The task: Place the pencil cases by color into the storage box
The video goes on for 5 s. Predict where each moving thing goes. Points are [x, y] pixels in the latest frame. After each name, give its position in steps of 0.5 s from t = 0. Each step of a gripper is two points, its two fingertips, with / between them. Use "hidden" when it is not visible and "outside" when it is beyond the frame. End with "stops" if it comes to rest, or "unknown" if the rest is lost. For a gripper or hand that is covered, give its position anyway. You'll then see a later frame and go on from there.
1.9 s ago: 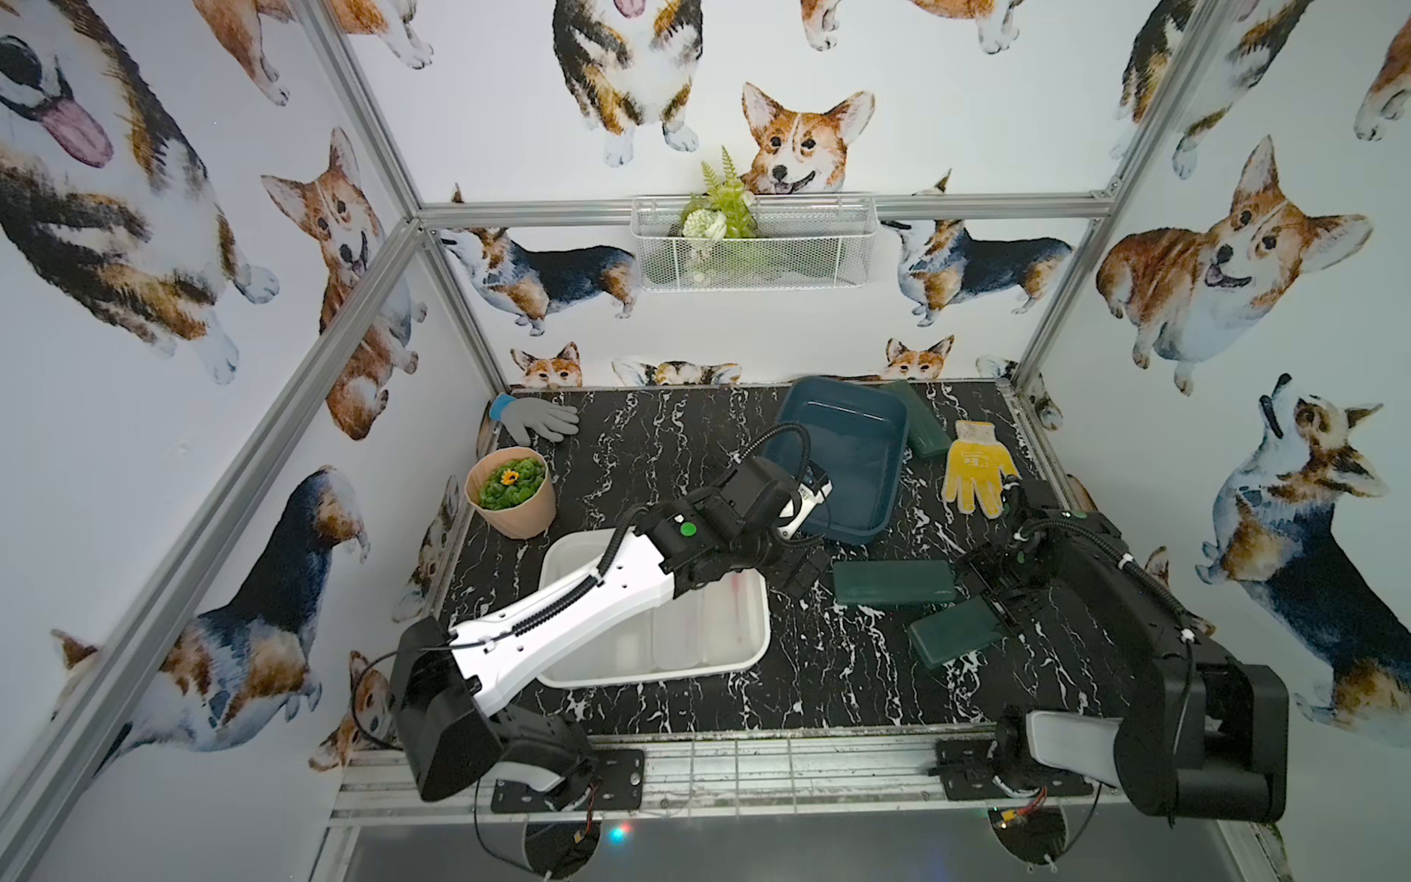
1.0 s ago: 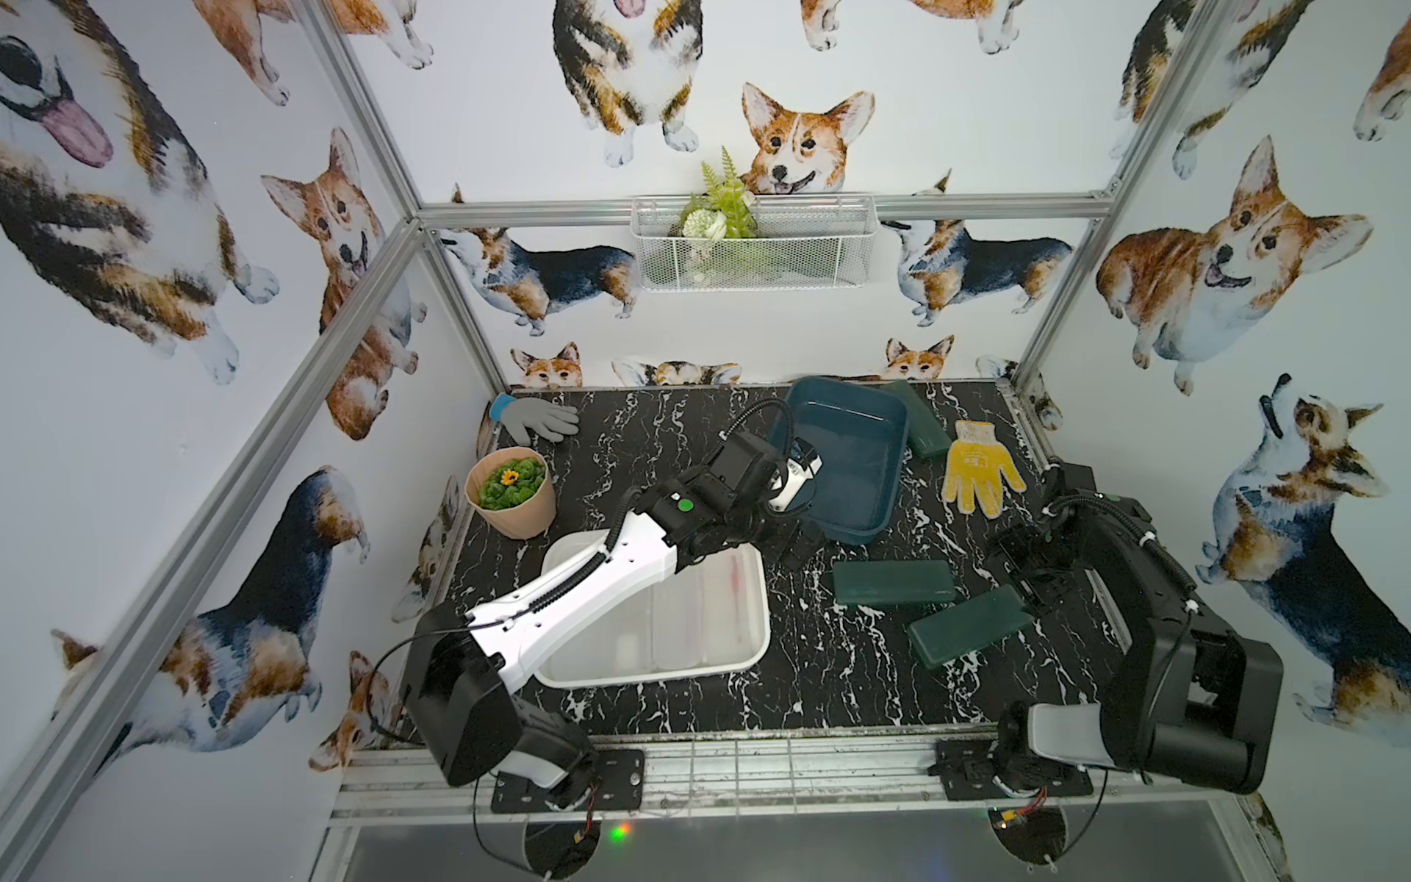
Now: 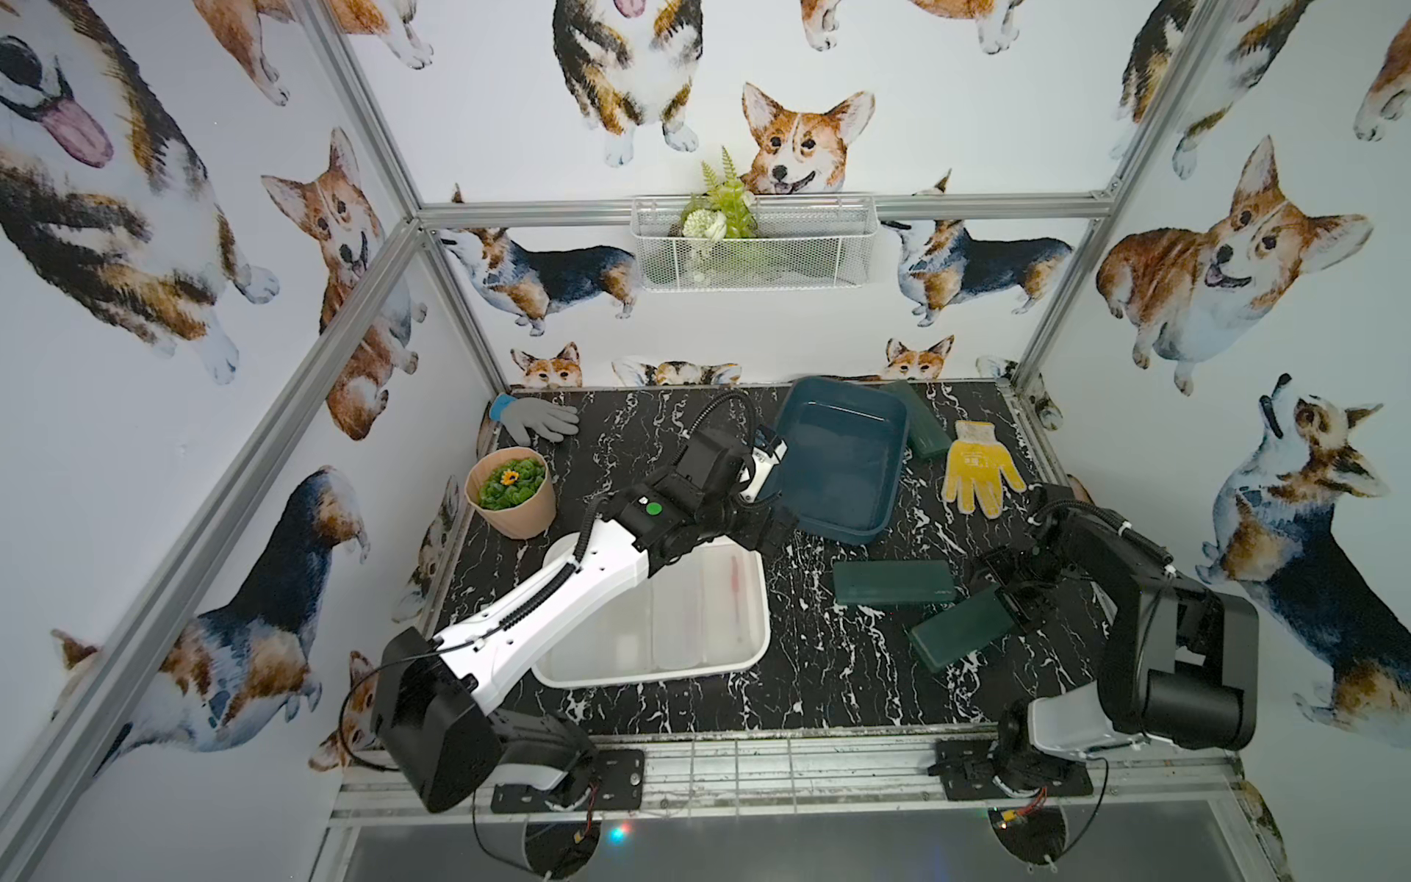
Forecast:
dark green pencil case: [970, 626] [970, 626] [969, 625] [967, 608] [962, 559] [942, 495] [878, 444] [854, 439] [847, 450] [836, 465] [827, 485]
robot's left gripper: [747, 492]/[796, 523] [716, 480]/[768, 496] [715, 475]/[768, 489] [708, 476]/[761, 488] [703, 471]/[757, 481] [688, 455]/[743, 457] [642, 490]/[695, 474] [638, 505]/[690, 484] [641, 503]/[692, 479] [642, 500]/[693, 476] [644, 482]/[694, 456]
robot's right gripper: [973, 582]/[1002, 627] [968, 587]/[997, 631] [968, 595]/[994, 633] [965, 594]/[990, 626] [982, 531]/[1012, 560] [939, 450]/[972, 470] [864, 402]/[895, 411] [836, 403]/[866, 405] [824, 432]/[852, 425] [808, 449]/[833, 436] [797, 471]/[819, 453]

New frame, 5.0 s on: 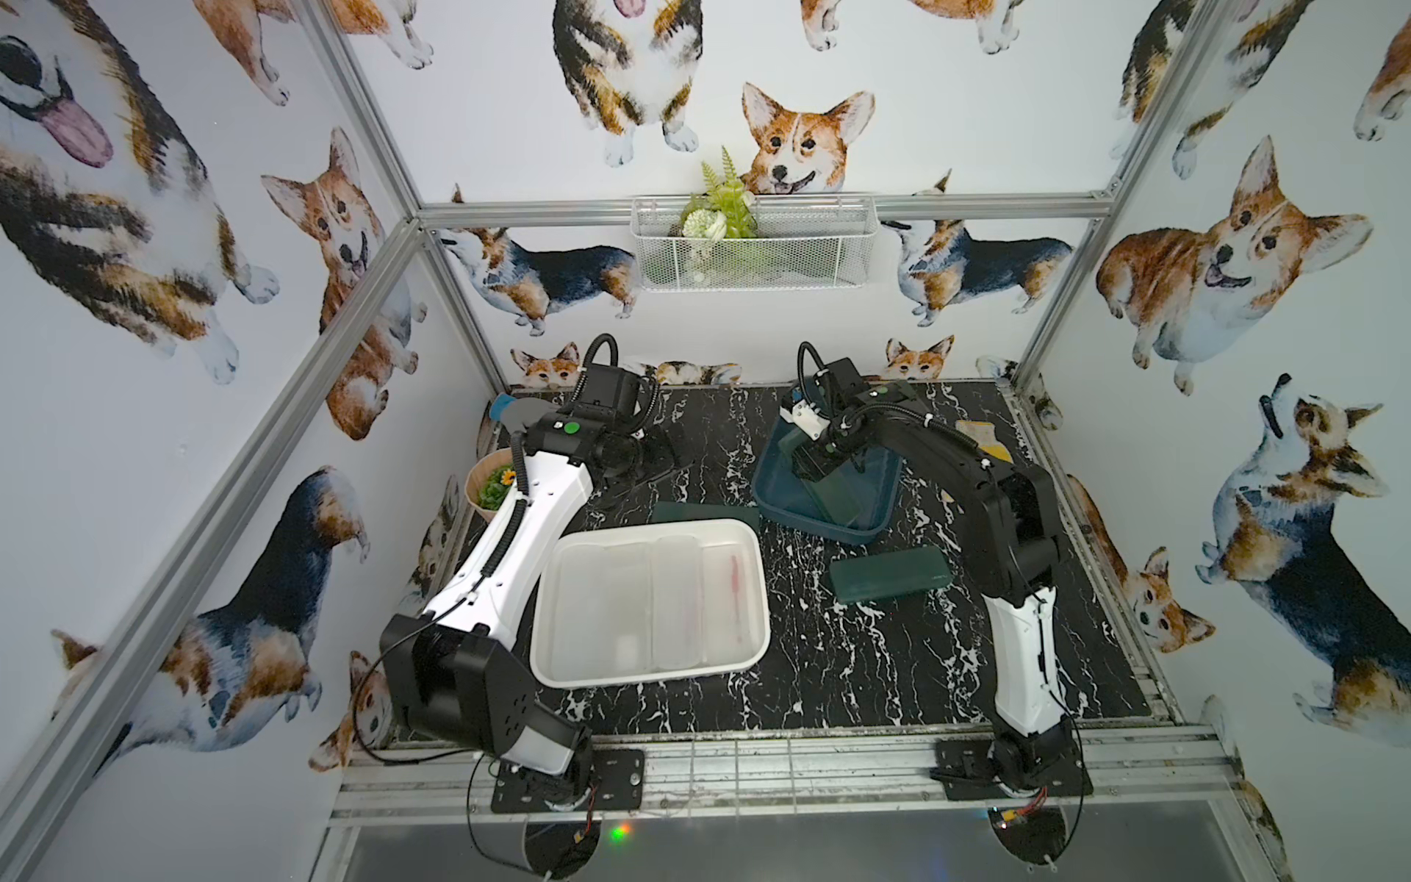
dark green pencil case: [827, 485] [827, 498] [829, 503] [829, 504] [828, 504] [827, 503] [827, 503] [827, 503] [822, 498] [813, 484] [802, 468]
robot's left gripper: [644, 482]/[694, 456] [645, 485]/[693, 457] [641, 490]/[688, 461] [645, 479]/[689, 449] [649, 468]/[693, 437] [699, 453]/[749, 443] [711, 472]/[762, 470] [704, 475]/[757, 474] [671, 490]/[726, 486] [655, 492]/[710, 486] [650, 490]/[706, 483]
robot's right gripper: [797, 471]/[819, 453] [787, 484]/[807, 462] [789, 492]/[809, 470] [786, 499]/[807, 475] [792, 465]/[821, 443] [860, 408]/[897, 412] [884, 446]/[920, 456] [885, 468]/[909, 480] [884, 483]/[894, 490] [881, 484]/[884, 487] [868, 480]/[871, 483]

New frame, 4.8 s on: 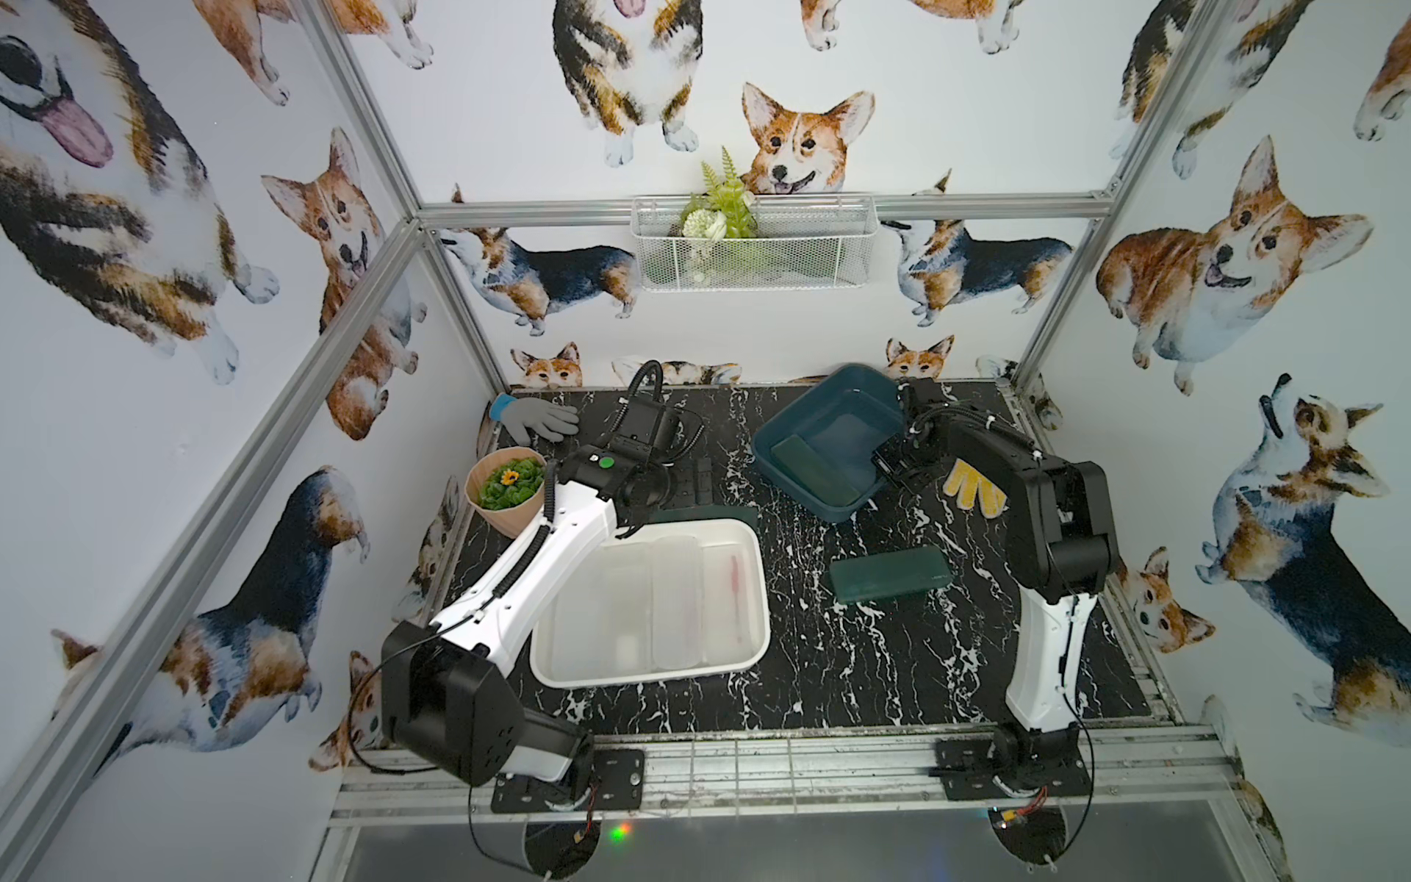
dark green pencil case: [809, 472] [790, 462] stops
white storage box: [650, 604] [650, 604] [650, 604] [650, 604] [650, 604] [650, 604] [631, 637] stops
robot's left gripper: [652, 491]/[708, 485] [648, 490]/[704, 483] [643, 490]/[699, 483] [626, 514]/[681, 496] [595, 550]/[647, 520] [590, 537]/[636, 500] [592, 505]/[636, 469] [588, 520]/[633, 485] [621, 516]/[671, 492] [618, 548]/[665, 512] [598, 593]/[630, 542]
robot's right gripper: [878, 481]/[881, 484] [844, 483]/[847, 486] [825, 455]/[850, 483] [778, 471]/[811, 476] [757, 536]/[782, 533] [746, 566]/[762, 564] [729, 583]/[733, 582] [726, 553]/[745, 552] [745, 508]/[776, 501] [746, 512]/[764, 487] [727, 512]/[739, 484]

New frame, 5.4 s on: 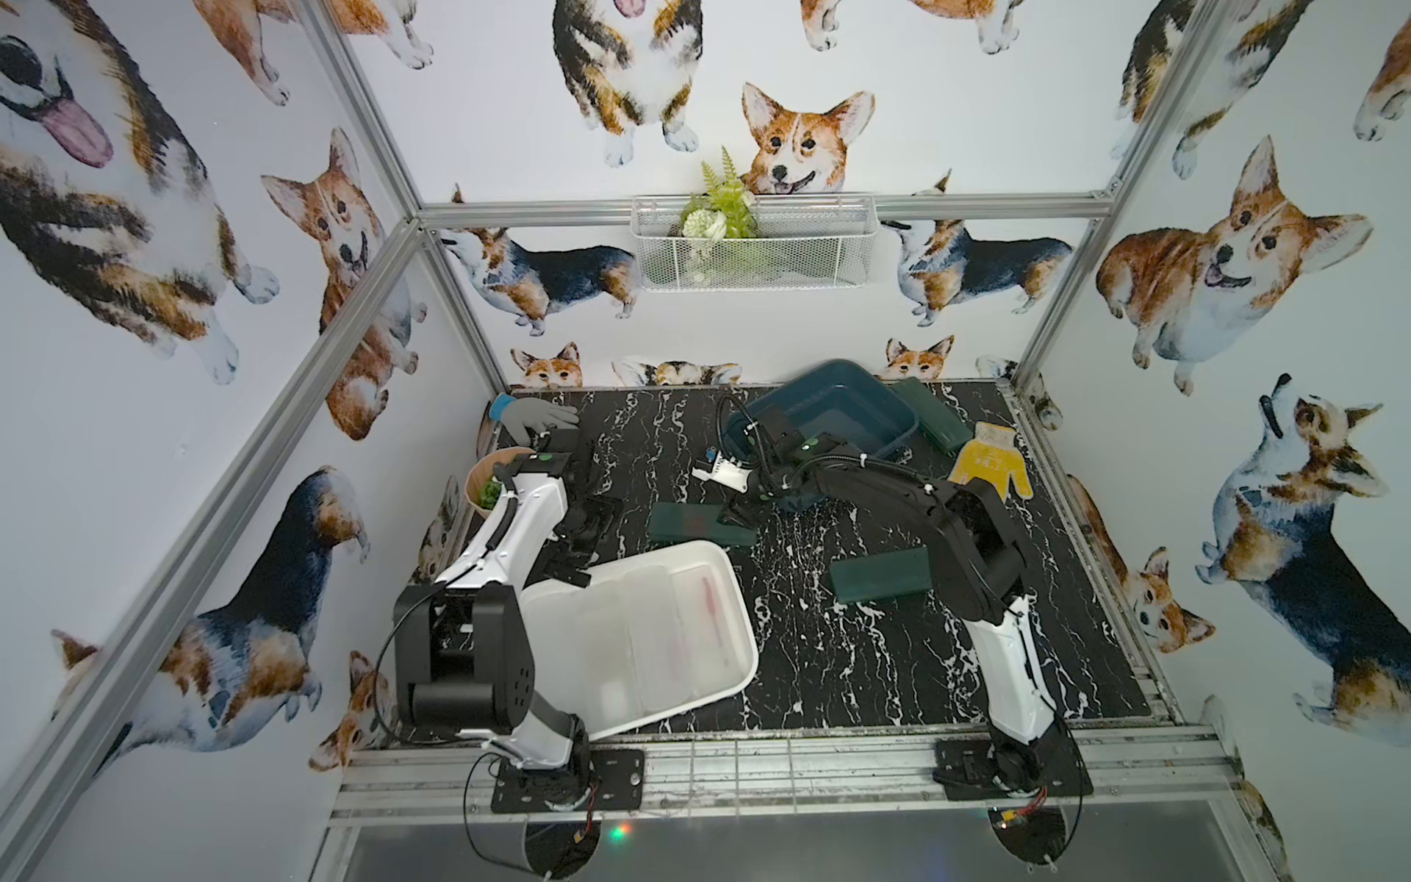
robot's left gripper: [587, 582]/[611, 531] [587, 570]/[609, 521] [586, 572]/[609, 524] [584, 572]/[607, 522] [585, 566]/[608, 515] [582, 559]/[607, 509] [583, 561]/[609, 512] [584, 564]/[610, 514] [586, 551]/[613, 501] [586, 538]/[614, 489] [587, 538]/[616, 489]

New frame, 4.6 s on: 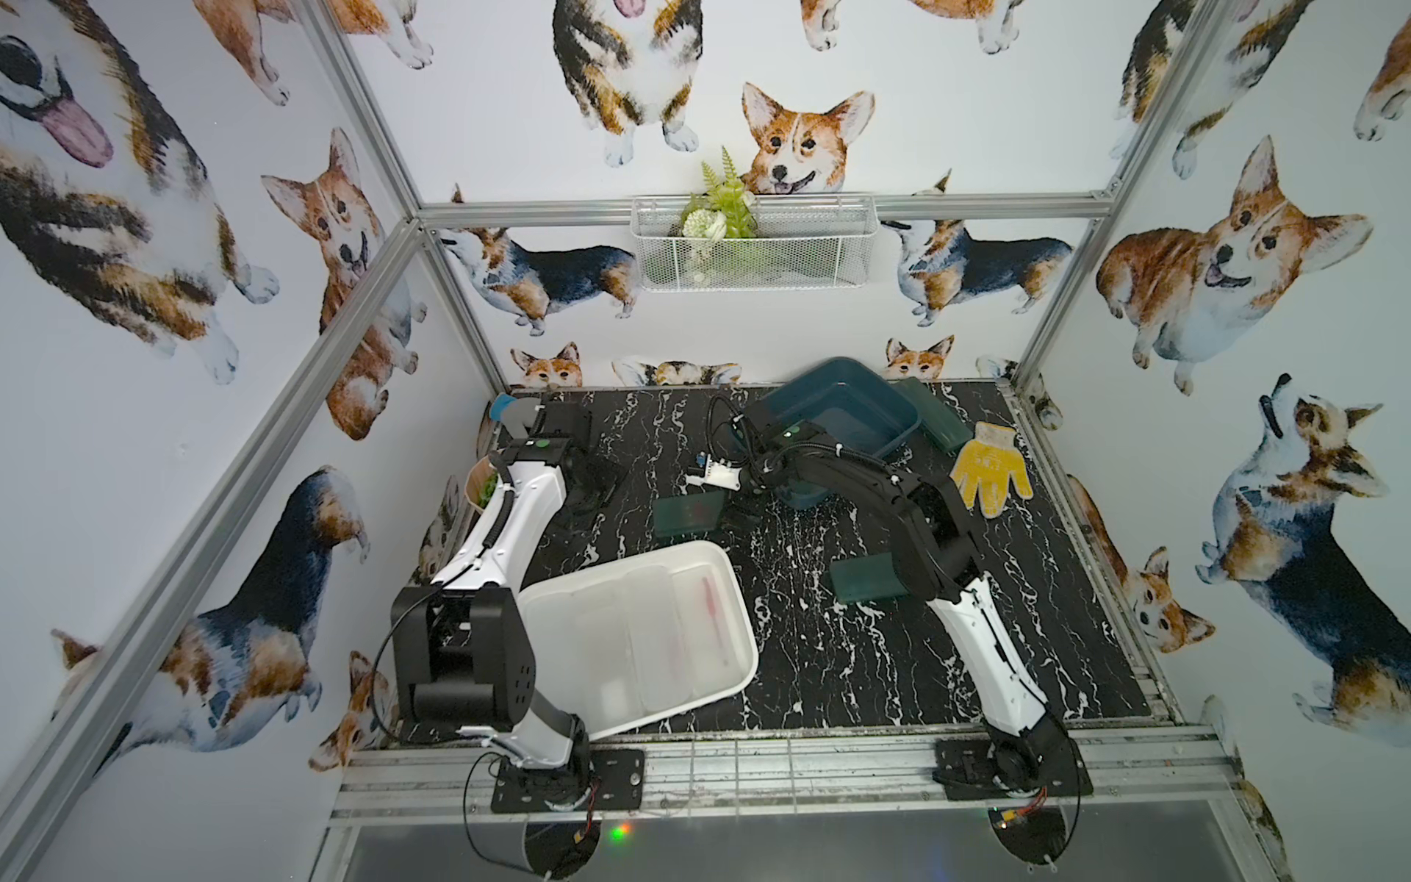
dark green pencil case: [705, 512] [704, 512] [709, 492] [728, 426] [791, 399] [833, 407] [832, 419] [827, 428] [823, 435] [816, 441] [805, 448]
white storage box: [631, 642] [631, 642] [631, 642] [631, 642] [625, 628] [619, 613] stops
robot's left gripper: [586, 538]/[615, 489] [589, 545]/[618, 495] [591, 558]/[617, 506] [592, 580]/[614, 526] [593, 568]/[617, 518] [597, 540]/[623, 493] [598, 495]/[639, 453] [586, 490]/[641, 461] [590, 487]/[646, 462] stops
robot's right gripper: [719, 528]/[724, 485] [719, 532]/[723, 499] [716, 509]/[723, 480] [730, 445]/[745, 417] [806, 405]/[830, 385] [838, 436]/[862, 419] [829, 439]/[853, 425] [824, 441]/[849, 429] [818, 450]/[842, 437] [818, 454]/[842, 442] [801, 472]/[832, 456]

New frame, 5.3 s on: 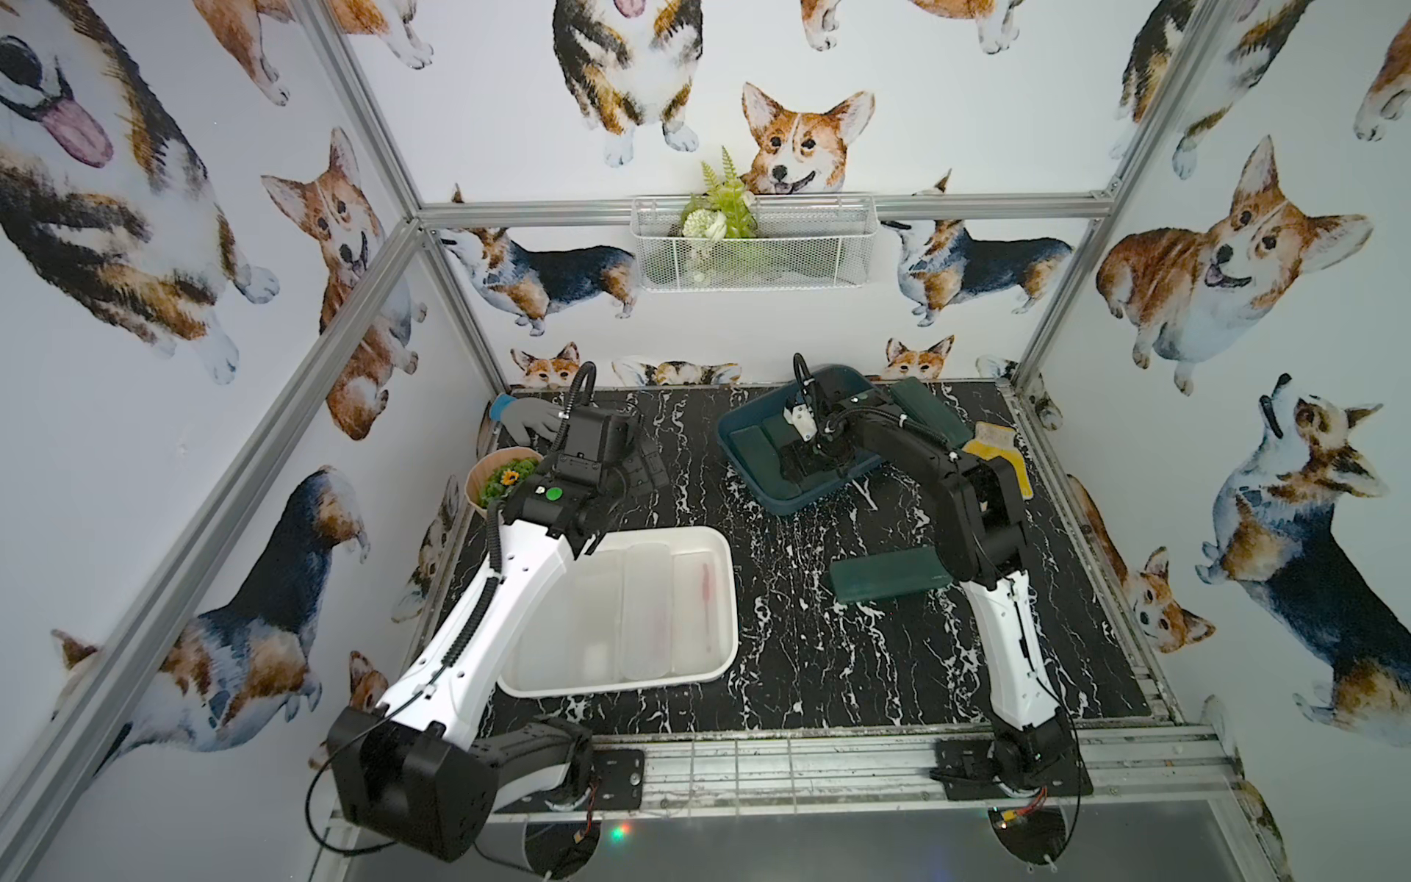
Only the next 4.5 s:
robot's left gripper: [597, 481]/[654, 458] [607, 459]/[666, 450] [696, 475]/[750, 502] [737, 520]/[776, 571] [767, 534]/[795, 590] [788, 541]/[815, 597] [790, 532]/[820, 588] [782, 529]/[816, 584] [774, 525]/[810, 580] [768, 520]/[805, 575]
robot's right gripper: [785, 473]/[821, 461] [836, 399]/[878, 400] [927, 437]/[973, 458] [919, 524]/[959, 563] [895, 552]/[931, 595] [895, 543]/[932, 585] [888, 556]/[926, 596] stops

